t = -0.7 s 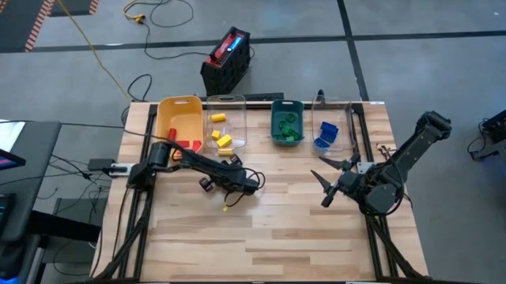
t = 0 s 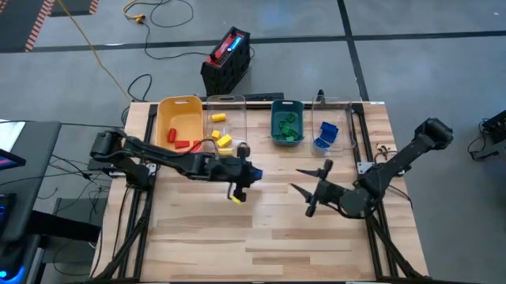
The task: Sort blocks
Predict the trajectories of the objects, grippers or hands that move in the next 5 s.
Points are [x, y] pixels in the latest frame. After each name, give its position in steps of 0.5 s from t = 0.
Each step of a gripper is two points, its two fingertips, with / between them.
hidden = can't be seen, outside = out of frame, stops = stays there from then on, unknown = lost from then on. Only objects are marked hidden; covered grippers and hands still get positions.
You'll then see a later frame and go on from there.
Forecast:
blue block: [257, 174] [265, 182] [270, 186] [269, 186] [268, 180] [291, 162] [313, 143] [321, 137] [324, 138] stops
robot's left gripper: [262, 173]/[261, 177] [272, 182]/[271, 187] [274, 185]/[273, 190] [273, 186]/[272, 191] [272, 173]/[271, 185] [266, 169]/[266, 186] [257, 177]/[257, 192] [242, 173]/[242, 186] [226, 167]/[227, 179] [212, 163]/[214, 176] [210, 167]/[212, 179]
robot's right gripper: [292, 183]/[297, 170] [283, 189]/[287, 175] [273, 190]/[276, 177] [266, 190]/[269, 178] [268, 182]/[269, 178] [281, 169]/[283, 165] [319, 133]/[322, 131] [325, 134]/[330, 131] [320, 127]/[328, 121] [335, 131]/[341, 125] [338, 127]/[339, 120]

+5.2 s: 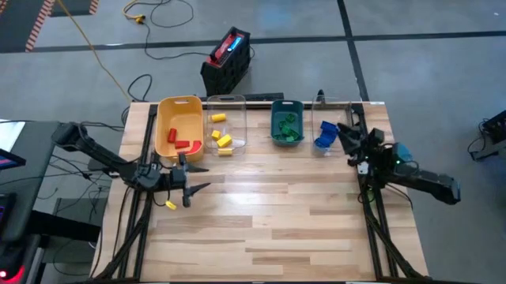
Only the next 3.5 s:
robot's left gripper: [210, 170]/[211, 183] [206, 178]/[207, 185] [205, 187]/[204, 192] [202, 188]/[201, 193] stops
robot's right gripper: [338, 131]/[338, 123] [332, 145]/[333, 134] [319, 154]/[320, 144] [315, 159]/[317, 150] stops

